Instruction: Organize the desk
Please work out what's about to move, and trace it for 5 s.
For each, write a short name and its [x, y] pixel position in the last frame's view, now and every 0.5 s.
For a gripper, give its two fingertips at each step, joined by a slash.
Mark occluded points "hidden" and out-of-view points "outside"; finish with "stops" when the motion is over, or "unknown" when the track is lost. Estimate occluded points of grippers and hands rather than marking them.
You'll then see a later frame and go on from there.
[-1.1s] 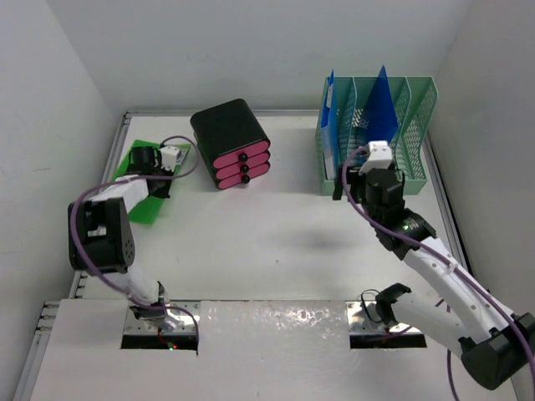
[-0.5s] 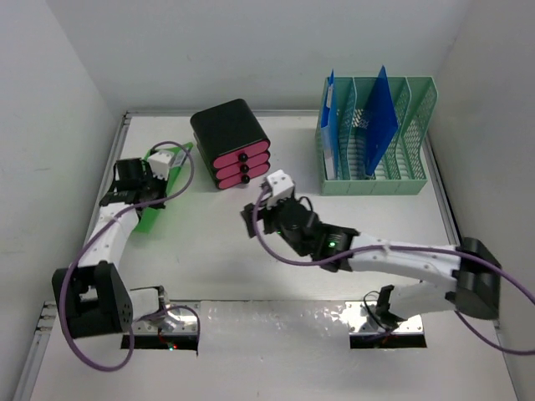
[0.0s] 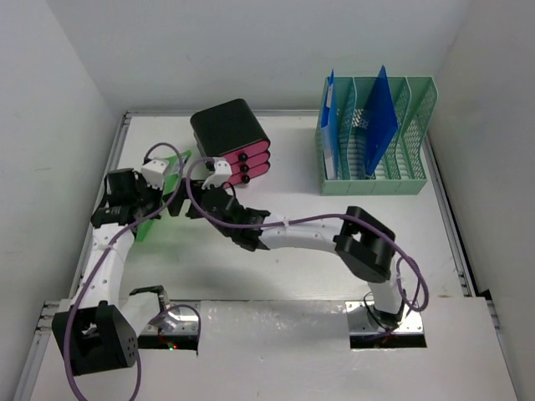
green plastic folder: [158, 193] [155, 196] [162, 200] [162, 209] [160, 216] [162, 227] [188, 202] [239, 150] [394, 64] hidden [432, 71]
robot's left gripper: [161, 203]/[163, 204] [148, 206]/[151, 207] [164, 209]/[165, 210] [164, 212]/[166, 214] [166, 225]/[168, 227] [153, 198]/[172, 225] [145, 175]/[173, 195] [144, 158]/[174, 176] [155, 162]/[182, 179] [163, 168]/[187, 183] [166, 173]/[189, 188]
robot's right gripper: [166, 196]/[190, 194] [158, 196]/[178, 204] [188, 203]/[205, 211] [171, 196]/[187, 210] [174, 206]/[177, 208] [179, 214]/[181, 214] [187, 188]/[189, 186] [250, 145]/[252, 142] [403, 68]/[409, 66] [442, 26]/[447, 26] [437, 65]/[441, 64]

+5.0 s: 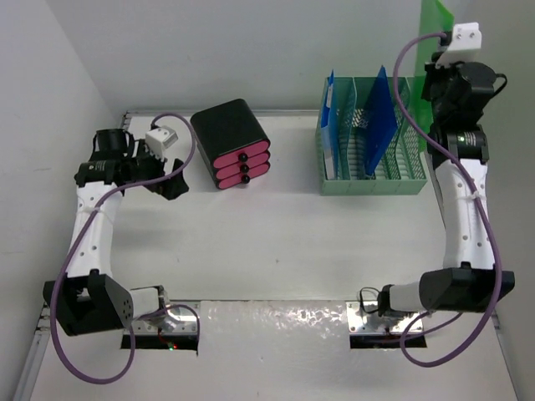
green plastic folder: [432, 71] [433, 98] [449, 78] [435, 89] [421, 100] [413, 106] [410, 108] [406, 116] [408, 124] stops
robot's left gripper: [167, 173]/[189, 188] [171, 169]/[193, 184] [173, 163]/[195, 177] [173, 162]/[195, 177] [173, 162]/[196, 177] [174, 164]/[196, 178] [176, 164]/[198, 178] [178, 167]/[199, 181] [178, 170]/[200, 184] [177, 174]/[199, 189] [158, 193]/[187, 205]
robot's right gripper: [437, 67]/[441, 67] [440, 107]/[444, 107] [458, 88]/[462, 88] [430, 104]/[433, 105] [416, 126]/[419, 127] [417, 120]/[420, 120] [412, 121]/[415, 121] [405, 132]/[408, 132] [397, 141]/[415, 143] [408, 149]/[440, 162] [385, 220]/[412, 235]

